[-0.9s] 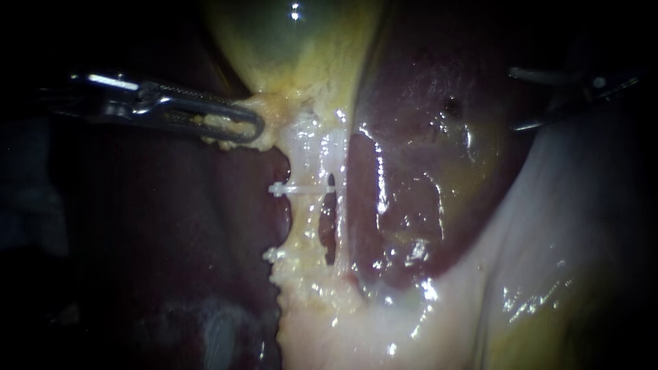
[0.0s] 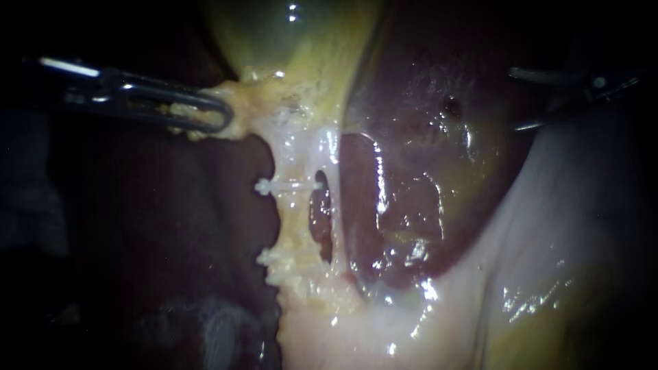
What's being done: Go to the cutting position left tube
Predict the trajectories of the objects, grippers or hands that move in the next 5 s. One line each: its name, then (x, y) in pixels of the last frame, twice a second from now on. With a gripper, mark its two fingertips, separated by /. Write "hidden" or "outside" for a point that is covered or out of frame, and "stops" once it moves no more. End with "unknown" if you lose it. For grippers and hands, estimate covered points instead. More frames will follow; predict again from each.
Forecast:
gallbladder with clipped tubes: (291, 113) (287, 110) (282, 107) (280, 105) (280, 106) stops
left gripper: (232, 110)/(229, 119) (218, 101)/(215, 111) (203, 92)/(200, 102) (195, 87)/(192, 97) (197, 88)/(194, 98) (198, 89)/(195, 99) (199, 90)/(196, 100) (200, 91)/(197, 102) stops
right gripper: (511, 72)/(515, 128) (496, 83)/(499, 141) (480, 94)/(483, 154) (446, 122)/(447, 183) (382, 161)/(381, 221) (316, 186)/(314, 239) (300, 189)/(296, 239) (299, 190)/(295, 238) (300, 191)/(295, 235) (292, 192)/(287, 233) (268, 193)/(261, 234)

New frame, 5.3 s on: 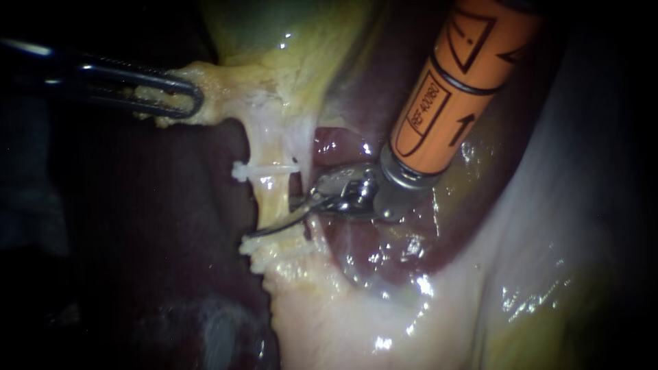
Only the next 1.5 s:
right gripper: (253, 193)/(244, 234) (229, 194)/(223, 233) (211, 196)/(208, 236) (193, 197)/(191, 239)

